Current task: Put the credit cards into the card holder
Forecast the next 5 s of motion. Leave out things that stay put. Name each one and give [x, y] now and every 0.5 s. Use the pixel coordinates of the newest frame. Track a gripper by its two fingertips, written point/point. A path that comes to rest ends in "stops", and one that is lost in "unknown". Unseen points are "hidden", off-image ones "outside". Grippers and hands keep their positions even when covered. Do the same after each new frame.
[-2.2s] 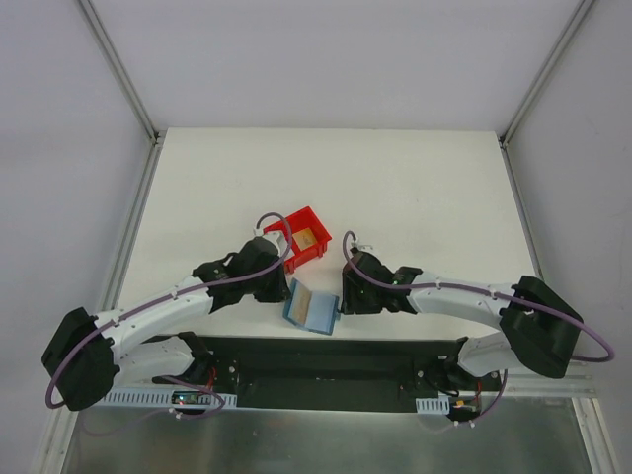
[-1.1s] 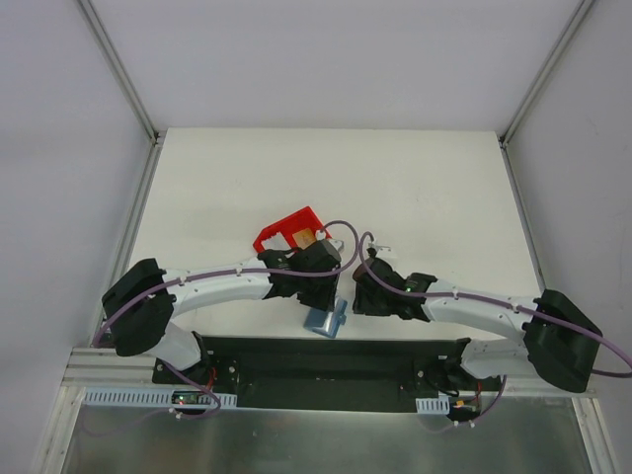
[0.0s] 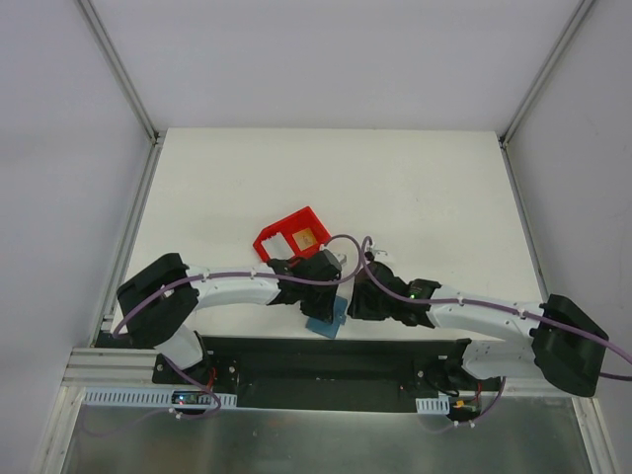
robot's left gripper: [333, 320]/[333, 320] [331, 315]/[333, 315] [319, 304]/[330, 307] [300, 307]/[314, 311] [309, 310]/[317, 312] [310, 312]/[320, 312] [309, 307]/[320, 307] [311, 306]/[321, 306] [313, 306]/[322, 305] stops
robot's right gripper: [349, 311]/[358, 312] [345, 313]/[349, 313] [347, 311]/[352, 312] [341, 319]/[346, 319] [340, 319]/[345, 319] [339, 305]/[342, 305] [344, 296]/[346, 296] [341, 304]/[342, 304] stops

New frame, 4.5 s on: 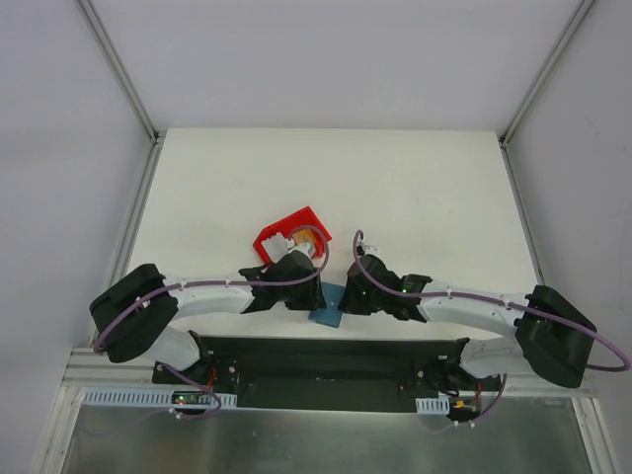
robot's right gripper: [339, 307]/[341, 307] [339, 305]/[341, 305] [338, 304]/[340, 304] [337, 300]/[341, 300] [338, 297]/[342, 298] [338, 297]/[342, 297] [337, 293]/[340, 293] [340, 288]/[344, 288] [341, 296]/[344, 296] [338, 297]/[341, 297] [344, 297]/[347, 297]

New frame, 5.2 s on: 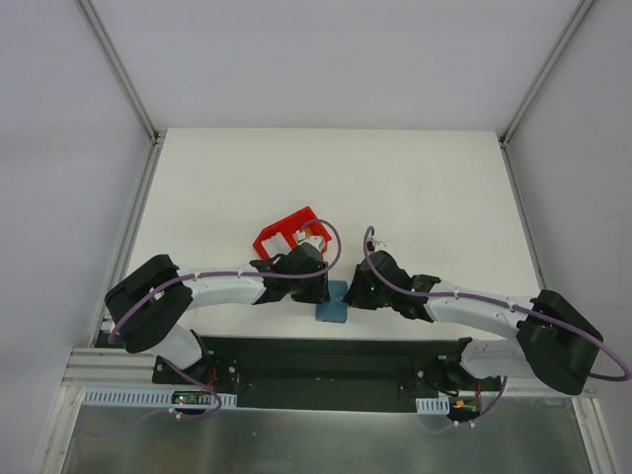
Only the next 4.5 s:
robot's left gripper: [318, 296]/[329, 298] [318, 296]/[329, 298] [318, 296]/[329, 298] [318, 296]/[329, 298] [318, 296]/[328, 297] [318, 296]/[329, 297] [318, 295]/[328, 297] [309, 290]/[324, 292] [284, 255]/[316, 260] [259, 253]/[291, 255]
robot's right gripper: [344, 299]/[348, 300] [342, 299]/[345, 299] [337, 298]/[340, 299] [337, 298]/[339, 298] [336, 298]/[338, 298] [337, 298]/[338, 299] [336, 297]/[339, 298] [338, 278]/[345, 278] [366, 262]/[394, 266] [403, 257]/[436, 266]

